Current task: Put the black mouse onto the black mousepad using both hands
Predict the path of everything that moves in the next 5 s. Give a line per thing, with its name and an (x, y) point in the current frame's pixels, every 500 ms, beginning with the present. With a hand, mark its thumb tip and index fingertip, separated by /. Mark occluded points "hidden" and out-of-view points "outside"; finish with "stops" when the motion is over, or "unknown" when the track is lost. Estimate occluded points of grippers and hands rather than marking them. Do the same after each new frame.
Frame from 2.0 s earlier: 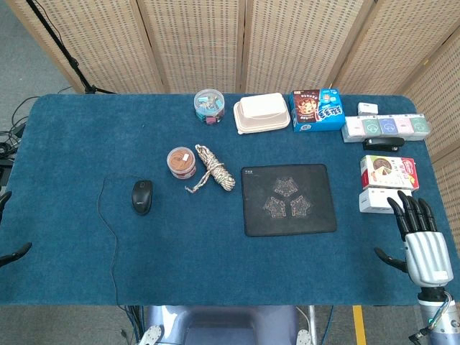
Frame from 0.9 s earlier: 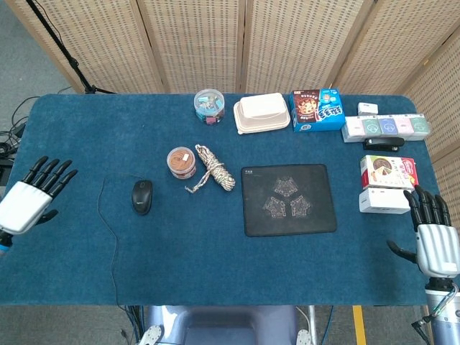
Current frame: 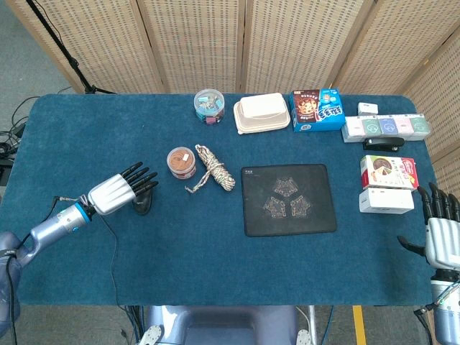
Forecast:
black wired mouse: (142, 197) (142, 197) (143, 198) (149, 202) (187, 226) (222, 246) (232, 254) stops
left robot hand: (137, 203)/(158, 183) (142, 205)/(159, 188) (142, 206)/(155, 192) (147, 211)/(160, 197) (183, 235)/(201, 223) (220, 256)/(238, 245) (230, 263)/(249, 250) (229, 257)/(252, 239) (154, 227)/(174, 192) (86, 231)/(87, 184) (61, 234)/(54, 184)
right robot hand: (397, 236)/(418, 187) (402, 235)/(425, 186) (402, 235)/(426, 186) (402, 236)/(427, 186) (406, 236)/(432, 186) (409, 236)/(436, 187) (409, 237)/(437, 187) (408, 237)/(435, 187) (385, 239)/(395, 189) (337, 245)/(313, 210) (284, 252)/(259, 237)

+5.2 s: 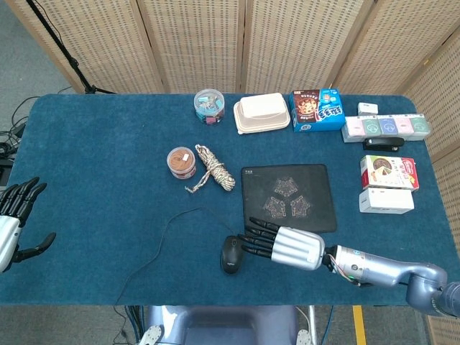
black wired mouse: (232, 254) (232, 254) (232, 254) (232, 254) (232, 254) (232, 254) (232, 254) (235, 254) (237, 247) (238, 236) (251, 202)
left robot hand: (55, 234)/(46, 184) (44, 229)/(31, 178) (30, 227)/(5, 179) (25, 226)/(0, 180) (26, 226)/(0, 179) (27, 226)/(0, 178) (29, 226)/(3, 176) (29, 226)/(4, 176) (30, 226)/(7, 175) (31, 226)/(11, 173) (32, 226)/(14, 173)
right robot hand: (263, 255)/(241, 247) (234, 270)/(216, 263) (212, 269)/(198, 269) (208, 265)/(195, 261) (214, 264)/(201, 259) (221, 264)/(208, 257) (228, 269)/(215, 257) (229, 268)/(216, 255) (228, 260)/(217, 249) (227, 249)/(217, 242) (239, 217)/(229, 210)

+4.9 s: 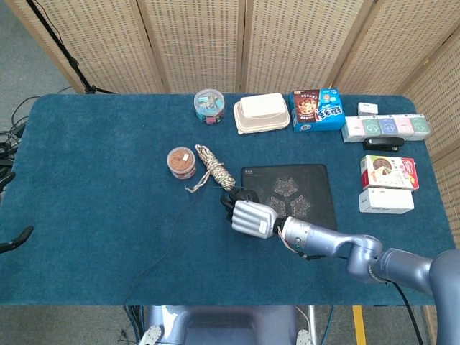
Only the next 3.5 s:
black wired mouse: (249, 206) (261, 184) (276, 190) (283, 194) stops
left robot hand: (32, 226)/(14, 173) (32, 225)/(14, 172) (33, 225)/(14, 172) (34, 225)/(16, 172) (36, 227)/(17, 172) (36, 230)/(18, 176) (28, 236)/(7, 185) (22, 246)/(0, 197)
right robot hand: (237, 221)/(227, 216) (248, 198)/(238, 189) (266, 205)/(255, 193) (273, 210)/(262, 199) (274, 212)/(254, 198) (278, 199)/(258, 181) (316, 194)/(304, 156) (363, 225)/(372, 176)

